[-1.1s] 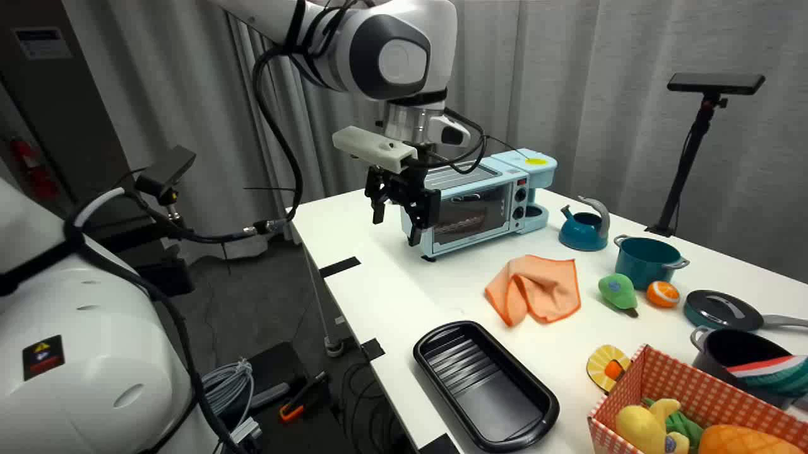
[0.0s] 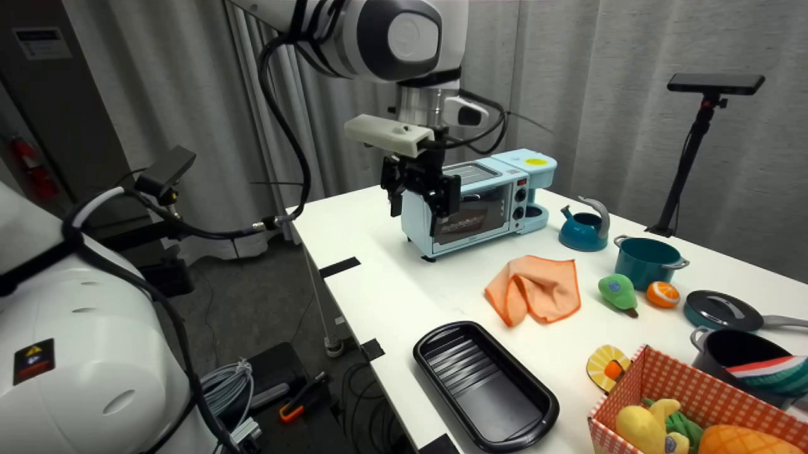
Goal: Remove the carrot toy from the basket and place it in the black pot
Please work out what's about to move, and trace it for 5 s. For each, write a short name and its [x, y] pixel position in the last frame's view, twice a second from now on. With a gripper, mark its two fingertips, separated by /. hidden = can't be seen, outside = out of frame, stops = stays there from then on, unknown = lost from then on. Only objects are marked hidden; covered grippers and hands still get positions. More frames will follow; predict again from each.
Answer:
orange plush carrot toy with green leaves: [735, 445] [735, 445] [735, 445] [735, 445] [735, 445] [735, 445] [735, 445] [735, 445] [735, 448] [739, 444] [748, 405]
black two-finger robot gripper: [395, 214]/[436, 236] [485, 203]/[543, 229] [574, 191]/[650, 222] [647, 224]/[736, 269] [682, 265]/[772, 320] [684, 276]/[773, 332] [703, 330]/[788, 393] [729, 396]/[807, 450] [739, 435]/[807, 453] [765, 429]/[805, 452] [779, 383]/[805, 408]

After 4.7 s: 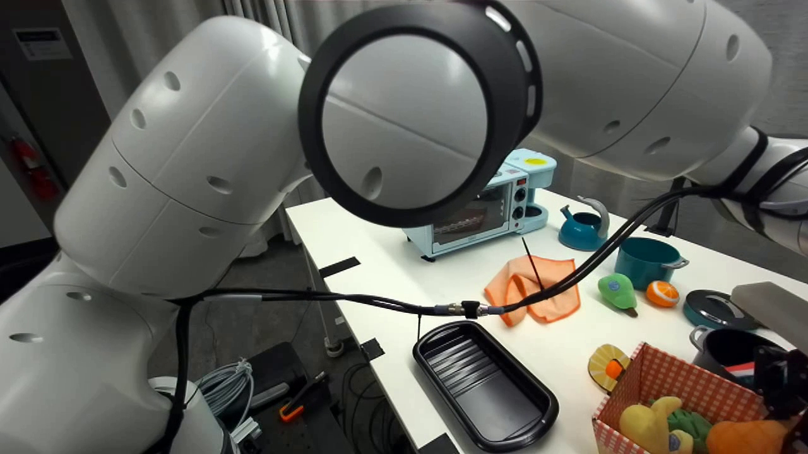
orange plush carrot toy with green leaves: [741, 441] [752, 387] [774, 313] [778, 295] [769, 315] [762, 332] [758, 332] [754, 332] [749, 333] hidden hidden
black two-finger robot gripper: [774, 425]/[805, 451] [781, 362]/[804, 387] [800, 288]/[807, 312] [802, 272]/[807, 295] [792, 296]/[807, 319] [779, 314]/[805, 341] [756, 315]/[796, 354] [733, 315]/[788, 368] [710, 323]/[778, 385] [699, 345]/[765, 402] [698, 348]/[763, 405]

